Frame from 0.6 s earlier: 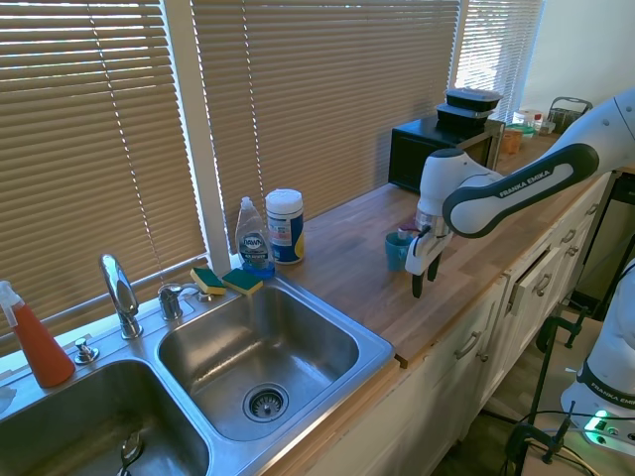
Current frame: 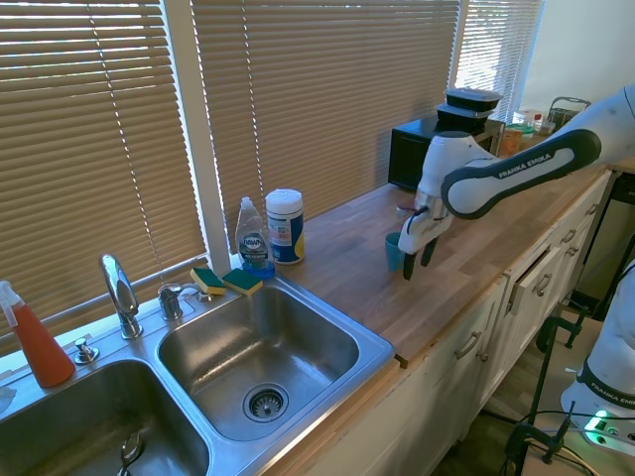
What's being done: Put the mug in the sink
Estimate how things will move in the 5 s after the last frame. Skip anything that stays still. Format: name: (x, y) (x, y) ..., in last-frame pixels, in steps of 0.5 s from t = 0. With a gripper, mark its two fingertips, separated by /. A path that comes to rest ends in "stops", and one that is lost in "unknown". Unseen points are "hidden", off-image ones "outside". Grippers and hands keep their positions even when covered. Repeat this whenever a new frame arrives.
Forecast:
teal mug: (399, 251) (399, 251) (399, 251) (399, 251) (399, 251) (399, 251) (396, 250) (382, 244) (337, 264) (279, 299) (245, 333)
gripper: (423, 265)/(407, 278) (424, 231)/(403, 234) (422, 228)/(397, 229) (421, 244)/(396, 245) (417, 253)/(395, 254) (409, 254)/(398, 255) (404, 256)/(402, 256) (394, 245)/(394, 245) (344, 258)/(344, 258) (273, 310)/(273, 310) (247, 335)/(246, 336)

